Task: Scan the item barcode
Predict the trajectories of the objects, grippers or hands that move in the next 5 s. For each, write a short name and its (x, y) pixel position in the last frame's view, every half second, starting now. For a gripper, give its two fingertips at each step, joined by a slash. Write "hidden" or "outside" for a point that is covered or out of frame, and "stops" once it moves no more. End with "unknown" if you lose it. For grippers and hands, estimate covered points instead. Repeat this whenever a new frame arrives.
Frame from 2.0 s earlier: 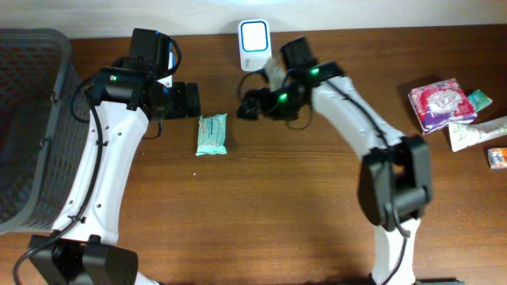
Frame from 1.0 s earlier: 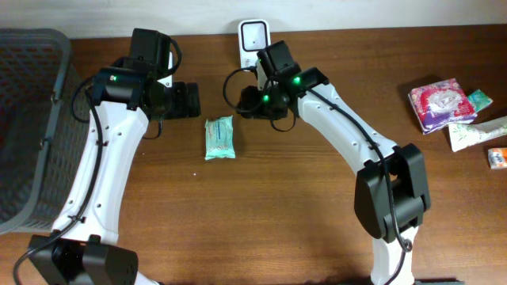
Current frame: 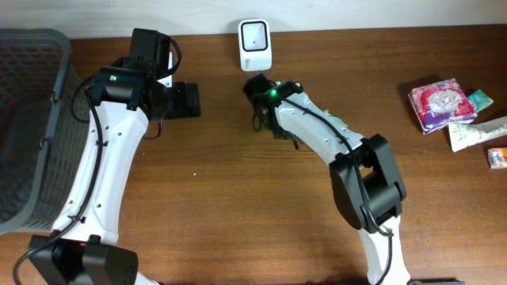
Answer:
teal wipes packet: (331, 128) (328, 132) (330, 143) (321, 149) (275, 143) (265, 120) (263, 93) (261, 66) (310, 107) (344, 137) (346, 138)
robot's right gripper: (297, 128)/(310, 126) (308, 116)/(328, 115) (323, 133)/(339, 134) (329, 146)/(350, 145) (266, 128)/(267, 128) (292, 126)/(312, 134) (272, 121)/(272, 121) (263, 49)/(264, 50) (318, 104)/(318, 104) (319, 129)/(339, 124) (334, 128)/(353, 121)

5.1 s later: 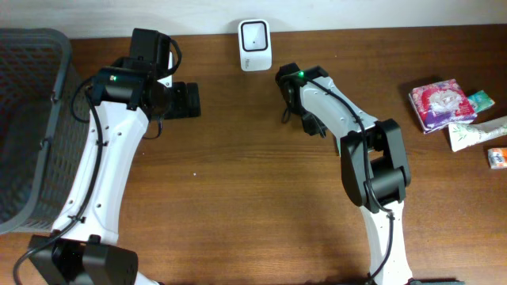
teal wipes packet: (347, 138) (326, 135) (286, 137) (267, 133) (279, 126) (282, 125) (266, 131) (258, 133) (254, 49) (405, 69) (480, 105)
robot's right gripper: (327, 127)/(347, 120) (319, 124)/(319, 124) (306, 122)/(321, 127) (255, 136)/(259, 137) (282, 112)/(303, 111) (277, 123)/(279, 123) (259, 126)/(260, 126) (248, 132)/(262, 126) (261, 12)/(261, 12) (406, 33)/(406, 34) (475, 98)/(502, 125)

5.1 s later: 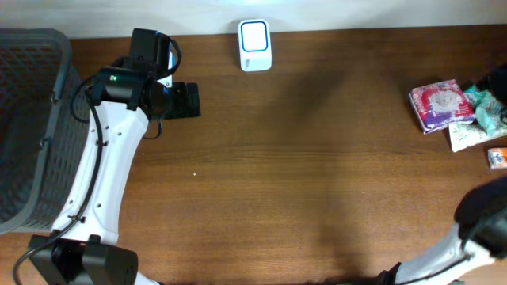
robot's left gripper: (148, 109)/(191, 104) (148, 109)/(191, 104) (148, 109)/(191, 104) (148, 109)/(191, 104) (148, 109)/(191, 104) (148, 109)/(191, 104) (148, 109)/(191, 104) (148, 109)/(191, 104) (148, 109)/(191, 104) (148, 109)/(191, 104) (157, 119)/(200, 115)
robot's right gripper: (477, 89)/(504, 120) (395, 174)/(436, 197) (396, 204)/(442, 217) (359, 208)/(402, 196) (352, 178)/(393, 168) (350, 175)/(389, 168) (362, 172)/(403, 169) stops

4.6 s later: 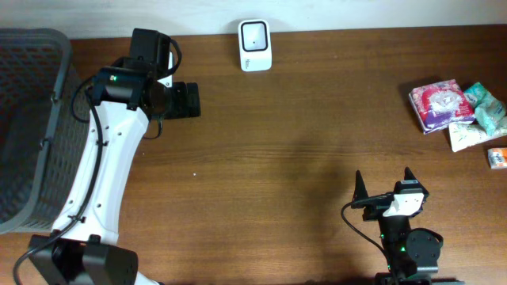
robot's left gripper: (148, 109)/(191, 104) (160, 126)/(202, 123) (143, 178)/(187, 175) (136, 190)/(178, 185) (130, 171)/(175, 173) (137, 181)/(179, 181) (137, 181)/(179, 182) (136, 180)/(179, 182) (130, 182)/(173, 181) (123, 183)/(166, 180) (123, 183)/(167, 180)

